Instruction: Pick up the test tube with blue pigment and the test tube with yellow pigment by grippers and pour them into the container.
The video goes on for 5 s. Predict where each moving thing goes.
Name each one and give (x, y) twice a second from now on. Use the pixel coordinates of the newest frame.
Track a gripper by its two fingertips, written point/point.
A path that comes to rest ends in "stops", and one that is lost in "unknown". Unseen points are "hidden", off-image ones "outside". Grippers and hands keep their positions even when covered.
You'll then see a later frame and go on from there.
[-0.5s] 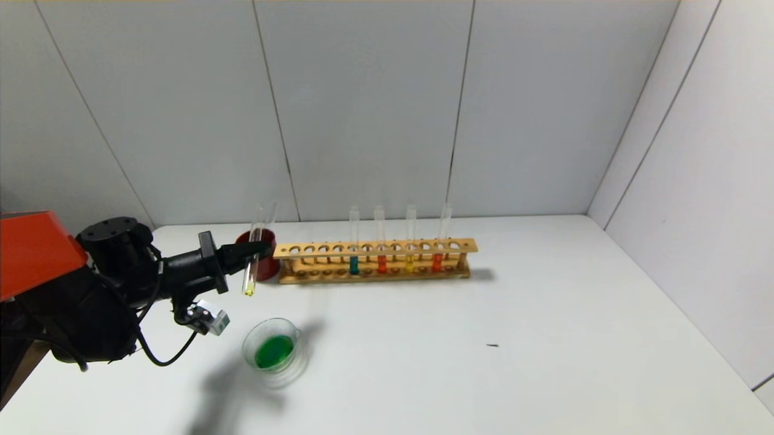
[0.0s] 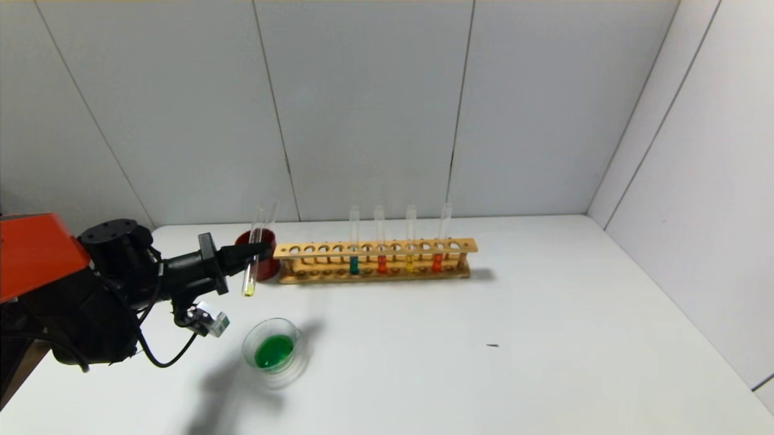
glass test tube with yellow residue: (254, 253) (254, 253) (254, 253) (254, 250) (256, 240) (258, 229) (241, 197) (224, 184) (223, 185) (233, 199) (241, 212)
robot's left gripper: (268, 245)/(269, 250) (269, 247)/(269, 252) (268, 247)/(269, 252) (268, 246)/(269, 250) (264, 236)/(265, 242) (273, 213)/(276, 221) (254, 162)/(262, 167) (223, 161)/(231, 162) (227, 174)/(235, 175) (233, 187)/(240, 187) (242, 199)/(249, 200)

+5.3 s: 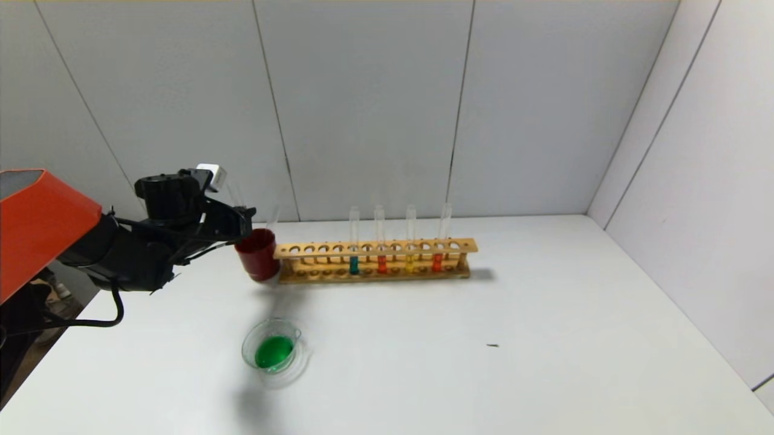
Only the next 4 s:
glass test tube with yellow residue: (246, 221) (249, 228) (264, 236) stops
robot's left gripper: (246, 206)/(252, 207) (247, 211)/(255, 212) (235, 210)/(268, 213) (214, 180)/(260, 183) (113, 102)/(182, 107) outside outside outside outside

